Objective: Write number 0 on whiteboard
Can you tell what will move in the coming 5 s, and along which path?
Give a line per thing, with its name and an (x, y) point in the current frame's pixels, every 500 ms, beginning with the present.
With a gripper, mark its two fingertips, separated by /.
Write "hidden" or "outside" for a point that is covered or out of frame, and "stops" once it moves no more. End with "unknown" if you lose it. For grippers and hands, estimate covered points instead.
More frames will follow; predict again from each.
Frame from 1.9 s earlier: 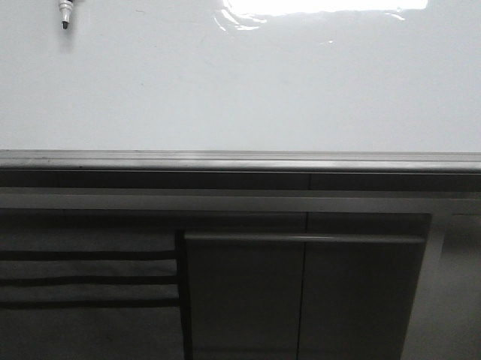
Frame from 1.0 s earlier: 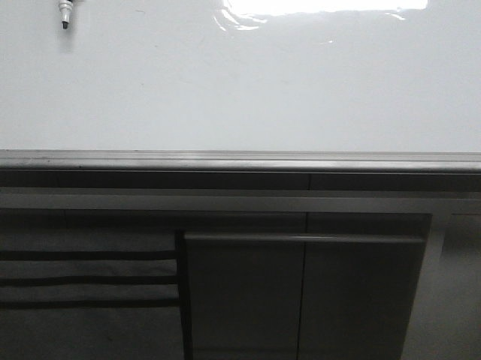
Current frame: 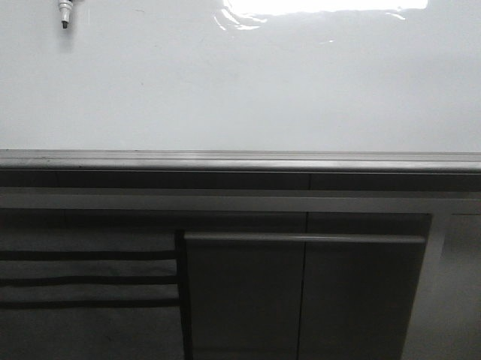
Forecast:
whiteboard marker with taped red magnet: (66, 10) (66, 10) (66, 10) (66, 10) (94, 13) (130, 17) (160, 19) (172, 19) (184, 18) (192, 18) hidden
robot's left gripper: outside outside outside outside (60, 7)/(68, 8) (50, 8)/(54, 12) (135, 54)/(134, 59) (147, 57)/(145, 63) (150, 54)/(148, 60) outside outside

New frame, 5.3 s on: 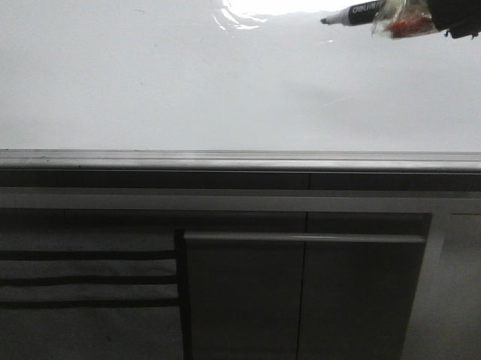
whiteboard marker with taped red magnet: (392, 15) (361, 30) (322, 50) (299, 61) (284, 93) (286, 46) (301, 4) (299, 26) (295, 23) (270, 20) (194, 18)
robot's left gripper: outside outside outside outside outside outside outside (191, 17)/(199, 41) (238, 46)/(247, 67) (239, 55)/(242, 63) (112, 20)/(120, 22)
robot's right gripper: outside outside (363, 23)/(373, 27) (333, 29)/(343, 31) (322, 84)/(332, 86) (306, 41)/(315, 43) outside outside outside outside outside

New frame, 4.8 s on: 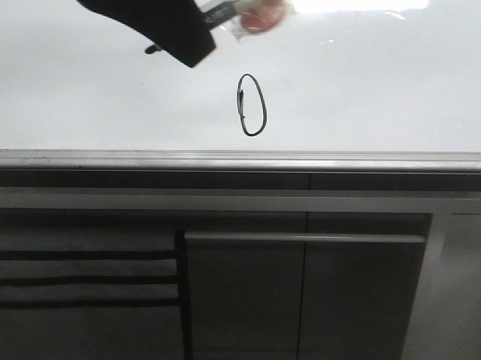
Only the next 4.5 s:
whiteboard marker with taped red magnet: (233, 15) (134, 22) (83, 36) (83, 40) stops
robot's left gripper: (183, 36)/(188, 41) (58, 15)/(68, 16) (66, 63)/(87, 66) (34, 24)/(56, 34) outside stops

